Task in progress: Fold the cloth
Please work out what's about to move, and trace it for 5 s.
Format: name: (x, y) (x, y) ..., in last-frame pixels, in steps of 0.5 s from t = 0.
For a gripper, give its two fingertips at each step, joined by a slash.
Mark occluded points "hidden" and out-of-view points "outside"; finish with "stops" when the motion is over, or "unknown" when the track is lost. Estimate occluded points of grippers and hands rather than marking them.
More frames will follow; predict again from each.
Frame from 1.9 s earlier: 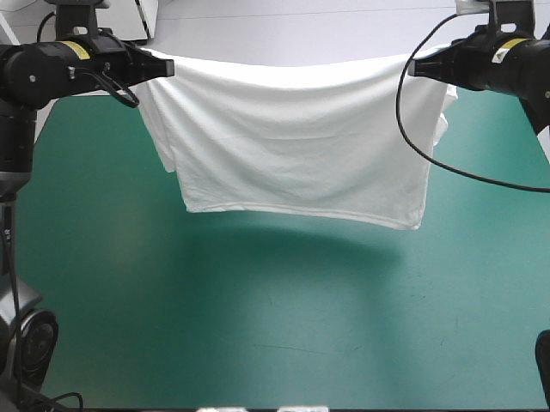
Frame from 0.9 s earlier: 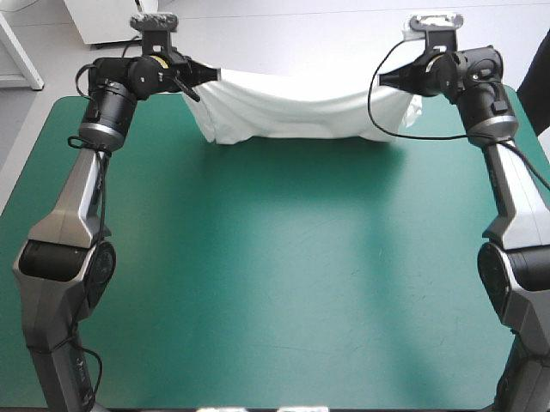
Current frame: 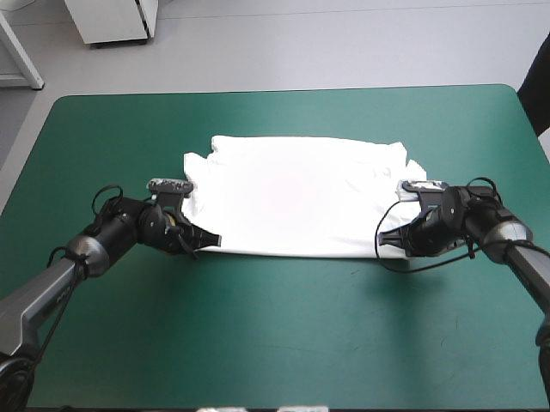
white T-shirt: (301, 197) (299, 219) (299, 220) (299, 220) (299, 220) (299, 220) (299, 220) (306, 219) stops
left gripper: (192, 250)/(188, 250) (187, 276)/(183, 276) (186, 259)/(176, 257) (185, 239)/(169, 236) (184, 227)/(168, 223) (182, 228)/(178, 227) (178, 217)/(175, 216) (227, 207)/(223, 206) (254, 225)/(250, 224) (267, 213)/(247, 208) (252, 209)/(222, 203)
right gripper: (407, 252)/(411, 252) (408, 282)/(412, 282) (423, 268)/(438, 268) (439, 253)/(466, 254) (451, 243)/(485, 245) (455, 244)/(489, 245) (455, 244)/(489, 245) (455, 244)/(489, 245) (455, 244)/(489, 245) (454, 244)/(488, 245) (445, 236)/(478, 237)

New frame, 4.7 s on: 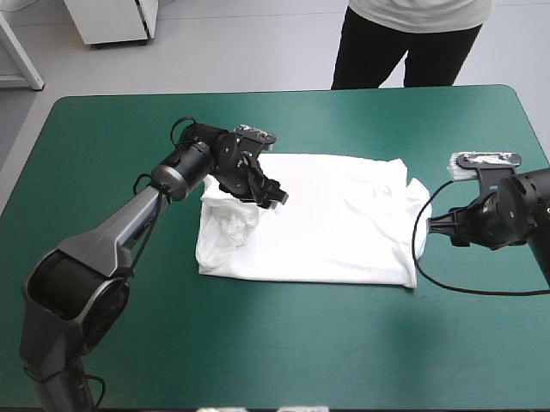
left gripper: (273, 207)/(244, 200) (234, 211)/(204, 206) (195, 216)/(163, 211) (171, 219)/(138, 215) (173, 219)/(140, 215) (175, 219)/(142, 215) (176, 218)/(143, 214) (176, 217)/(143, 214) (193, 227)/(160, 222) (210, 238)/(178, 231) (212, 248)/(186, 242)
right gripper: (454, 244)/(488, 245) (437, 228)/(469, 231) (421, 213)/(449, 216) (417, 204)/(433, 205) (409, 188)/(412, 188) (367, 189)/(370, 189) (344, 195)/(357, 194) (342, 190)/(371, 188) (384, 220)/(416, 221) (428, 251)/(463, 254) (421, 251)/(454, 254)

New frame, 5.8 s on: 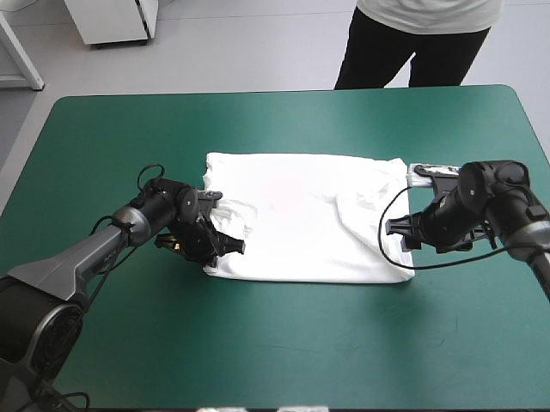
white T-shirt: (304, 219) (304, 219) (304, 219) (304, 203) (305, 179) (305, 169) stops
left gripper: (213, 264)/(198, 260) (212, 264)/(202, 261) (210, 264)/(205, 262) (211, 227)/(208, 227) (218, 173)/(214, 172) (229, 149)/(225, 148) (233, 158)/(227, 157) (242, 145)/(222, 142) (266, 161)/(253, 158) (290, 176)/(283, 175) (303, 185)/(300, 184)
right gripper: (407, 249)/(438, 251) (402, 261)/(421, 263) (397, 274)/(404, 274) (396, 238)/(399, 238) (395, 178)/(398, 178) (388, 153)/(391, 153) (383, 161)/(390, 161) (383, 150)/(406, 152) (397, 145)/(421, 148) (412, 141)/(435, 145) (412, 145)/(433, 150)

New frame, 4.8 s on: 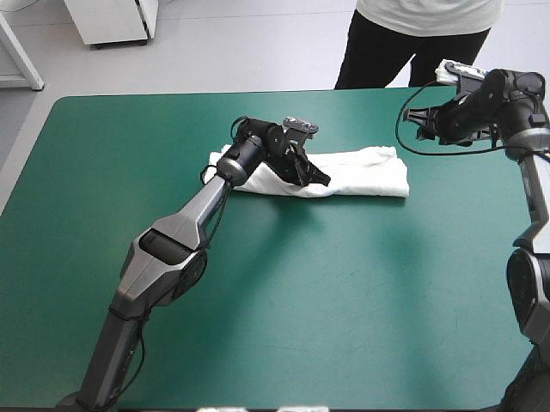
white T-shirt: (306, 173) (306, 173) (306, 173) (306, 170) (297, 162) (293, 160) (286, 160) (270, 159) (258, 167) stops
left gripper: (303, 185)/(300, 184) (303, 185)/(300, 184) (303, 185)/(300, 184) (303, 185)/(300, 184) (303, 185)/(300, 184) (291, 178)/(288, 177) (247, 188)/(244, 187) (175, 236)/(171, 235) (142, 270)/(139, 269) (154, 265)/(138, 264) (165, 255)/(136, 256)
right gripper: (419, 138)/(443, 143) (404, 152)/(420, 157) (389, 167)/(397, 170) (379, 166)/(382, 169) (354, 139)/(356, 142) (347, 136)/(348, 139) (333, 136)/(335, 139) (291, 135)/(293, 138) (238, 158)/(240, 162) (219, 164)/(235, 169) (293, 154)/(316, 154)

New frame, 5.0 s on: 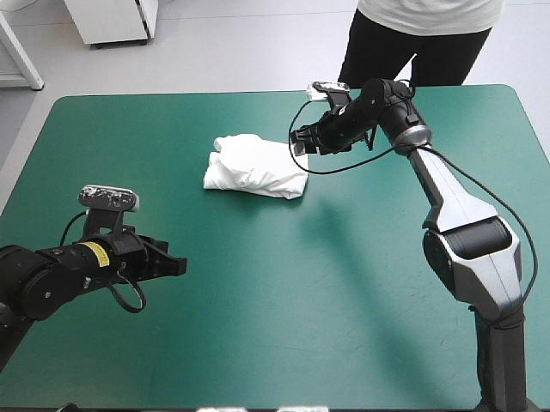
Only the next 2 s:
white T-shirt: (257, 168) (257, 168) (261, 168) (382, 184) (475, 221)
right gripper: (297, 154)/(320, 154) (295, 163)/(308, 165) (299, 171)/(302, 174) (418, 198)/(421, 201) (511, 244)/(513, 247)

